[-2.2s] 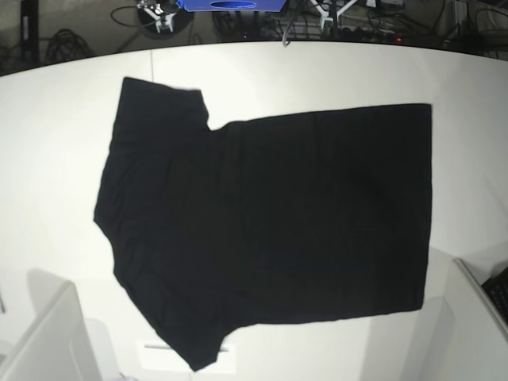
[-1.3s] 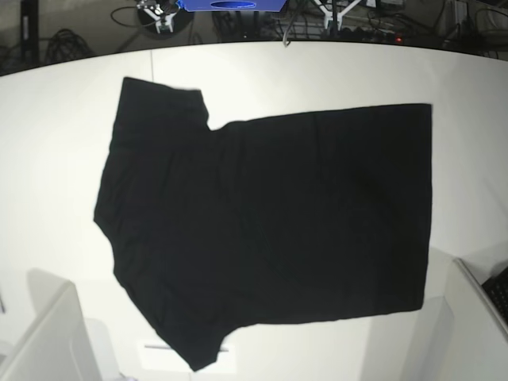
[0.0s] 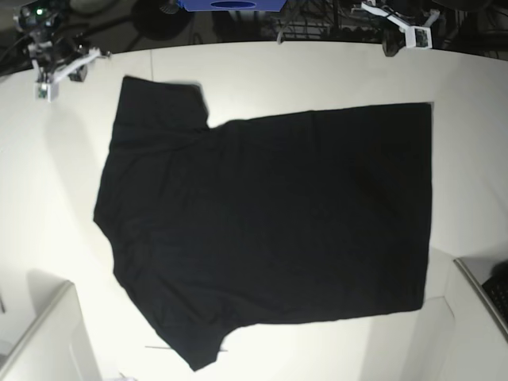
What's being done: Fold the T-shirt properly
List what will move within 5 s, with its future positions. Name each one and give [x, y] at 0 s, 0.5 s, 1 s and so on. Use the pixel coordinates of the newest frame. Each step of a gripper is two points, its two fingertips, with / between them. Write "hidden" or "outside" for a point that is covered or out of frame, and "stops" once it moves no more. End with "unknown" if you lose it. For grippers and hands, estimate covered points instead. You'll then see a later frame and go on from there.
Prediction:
robot's left gripper: [388, 57]/[388, 57] [410, 69]/[410, 69] [427, 60]/[427, 60] [470, 71]/[470, 71] [477, 71]/[463, 77] [458, 72]/[438, 86] [475, 69]/[457, 85] [452, 82]/[440, 102] [440, 100]/[428, 120] [422, 118]/[412, 134] [413, 106]/[413, 107]
robot's right gripper: [77, 84]/[77, 84] [72, 91]/[72, 91] [143, 121]/[143, 121] [108, 163]/[108, 163] [100, 145]/[78, 144] [125, 140]/[107, 137] [154, 125]/[136, 125] [142, 123]/[140, 122] [144, 122]/[144, 122] [143, 122]/[143, 122] [134, 100]/[134, 100]

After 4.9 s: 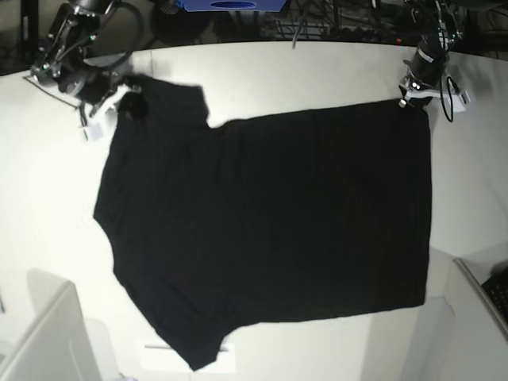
black T-shirt: [258, 216] [249, 175] [247, 177] [248, 174] [252, 168] [251, 186] [257, 198] [257, 205] stops
robot's left gripper: [411, 115]/[411, 115] [413, 90]/[413, 90] [407, 112]/[406, 112] [409, 107]/[409, 108] [429, 92]/[429, 92] [429, 130]/[428, 131] [455, 143]/[455, 143] [446, 163]/[446, 164] [437, 178]/[436, 178] [424, 183]/[424, 183] [432, 178]/[421, 195]
robot's right gripper: [139, 114]/[138, 114] [122, 69]/[121, 69] [109, 103]/[109, 103] [110, 105]/[109, 105] [120, 89]/[119, 89] [116, 134]/[116, 134] [120, 156]/[120, 156] [136, 185]/[136, 184] [133, 183]/[133, 182] [134, 194]/[134, 194] [127, 203]/[115, 191]

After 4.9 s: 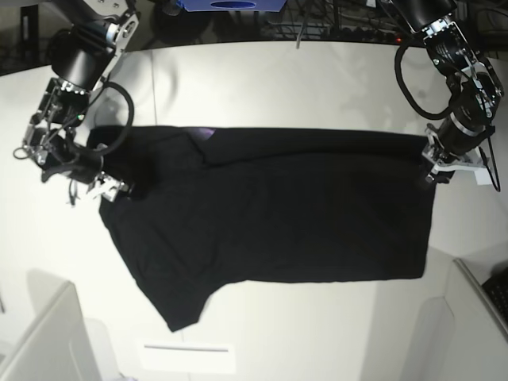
black T-shirt: [258, 207] [258, 207] [258, 207] [258, 207] [258, 207] [258, 207] [258, 208] [257, 177] [257, 167] [257, 161] [257, 157]
robot's left gripper: [428, 184]/[425, 188] [469, 171]/[451, 202] [471, 111]/[453, 138] [467, 105]/[451, 134] [460, 114]/[446, 145] [437, 143]/[426, 167] [429, 149]/[426, 157] [437, 118]/[437, 119] [440, 104]/[439, 105] [441, 105]/[440, 106] [451, 93]/[435, 113]
robot's right gripper: [139, 201]/[126, 191] [92, 178]/[80, 170] [121, 130]/[110, 118] [109, 142]/[104, 126] [108, 151]/[104, 135] [107, 148]/[105, 137] [106, 149]/[105, 144] [96, 117]/[96, 116] [103, 94]/[102, 93] [99, 90]/[98, 89] [83, 85]/[80, 73]

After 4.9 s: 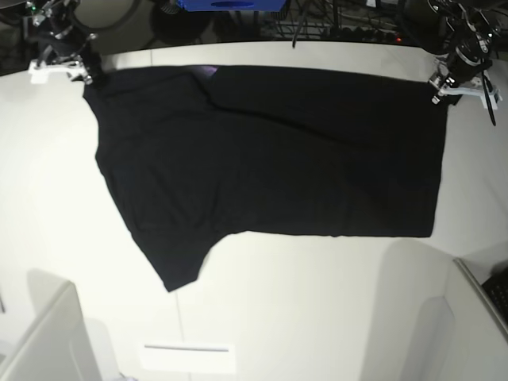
robot's left gripper: [447, 98]/[437, 110] [487, 95]/[467, 118] [496, 148]/[493, 150] [475, 179]/[472, 181] [481, 170]/[469, 177] [481, 170]/[469, 177] [487, 181]/[466, 192] [484, 179]/[465, 191] [486, 177]/[467, 189] [486, 178]/[467, 190] [455, 216]/[437, 228]
robot's right gripper: [91, 89]/[87, 77] [63, 120]/[58, 108] [103, 220]/[95, 210] [122, 259]/[106, 248] [143, 259]/[123, 252] [151, 262]/[133, 255] [139, 256]/[139, 256] [143, 267]/[124, 257] [154, 262]/[135, 253] [150, 253]/[147, 251] [150, 251]/[149, 251]

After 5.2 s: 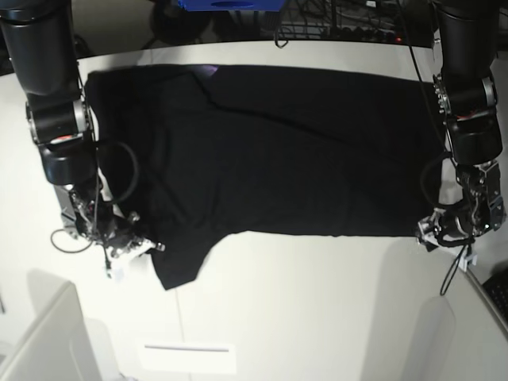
black T-shirt: [257, 157] [257, 157] [257, 157] [257, 157] [256, 157] [256, 157] [258, 153] [260, 145] [260, 127] [260, 120] [260, 119]
robot's left gripper: [441, 230]/[421, 241] [446, 225]/[427, 237] [438, 231]/[418, 241] [429, 234]/[420, 238] [412, 238]/[411, 239] [427, 237]/[427, 237] [430, 226]/[429, 226] [439, 212]/[438, 212] [447, 205]/[446, 204] [445, 180]/[444, 180] [442, 167]/[441, 167]
robot's right gripper: [149, 251]/[149, 251] [150, 251]/[149, 251] [150, 251]/[149, 251] [150, 251]/[149, 251] [145, 253]/[144, 253] [138, 258]/[137, 258] [113, 254]/[112, 254] [122, 222]/[122, 222] [99, 191]/[98, 191] [112, 162]/[111, 162] [111, 137]/[110, 137]

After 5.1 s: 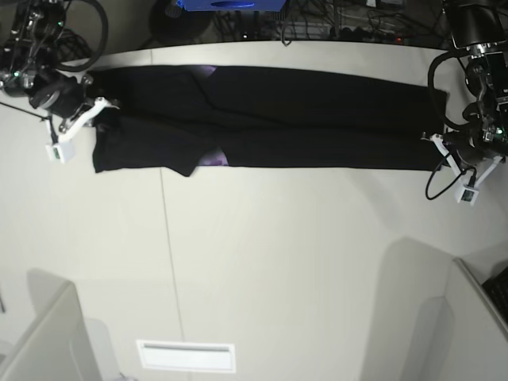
black T-shirt: [260, 119] [262, 118] [263, 117] [263, 117] [261, 125] [256, 145] [254, 153] stops
robot's left gripper: [443, 165]/[442, 164] [452, 149]/[451, 149] [455, 150]/[449, 148] [465, 158]/[455, 157] [423, 137]/[423, 137] [408, 156]/[408, 156] [412, 166]/[412, 166] [421, 166]/[421, 166] [444, 168]/[444, 168] [473, 151]/[442, 163] [437, 171]/[407, 181]
robot's right gripper: [111, 134]/[110, 133] [112, 125]/[112, 125] [114, 122]/[103, 118] [111, 147]/[105, 146] [116, 130]/[116, 130] [104, 154]/[104, 154] [96, 179]/[96, 179] [104, 184]/[104, 184] [105, 177]/[105, 177] stops

